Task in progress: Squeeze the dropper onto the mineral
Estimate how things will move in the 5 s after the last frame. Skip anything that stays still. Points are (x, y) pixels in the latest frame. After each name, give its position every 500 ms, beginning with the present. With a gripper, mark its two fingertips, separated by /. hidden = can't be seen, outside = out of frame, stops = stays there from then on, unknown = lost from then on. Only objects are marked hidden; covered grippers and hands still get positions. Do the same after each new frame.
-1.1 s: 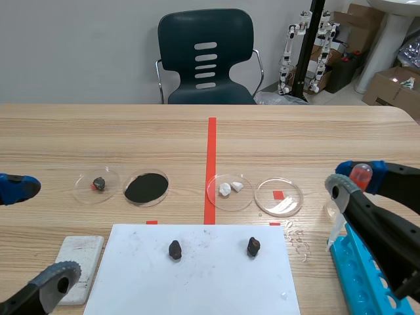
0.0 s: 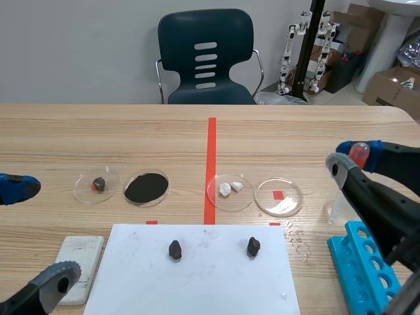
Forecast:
clear dropper with red bulb: (347, 180) (285, 157) (252, 140) (245, 138) (242, 139) (240, 140) (238, 141) stops
robot's right gripper: (338, 158)/(346, 150) (268, 132)/(275, 127) (245, 119)/(251, 116) (240, 116)/(246, 113) (238, 117)/(243, 114) (235, 119)/(240, 117) (235, 120)/(239, 119) (236, 120)/(237, 119) stops

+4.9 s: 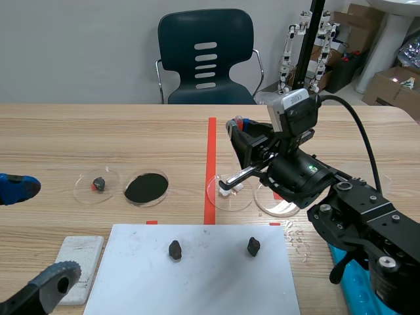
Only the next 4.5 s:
clear dropper with red bulb: (236, 142) (236, 142) (237, 140) (265, 141) (320, 219) (343, 238) stops
robot's right gripper: (234, 122)/(235, 122) (234, 122)/(235, 122) (233, 120)/(234, 119) (264, 94)/(266, 93) (309, 192)/(311, 190) (336, 219)/(338, 217) stops

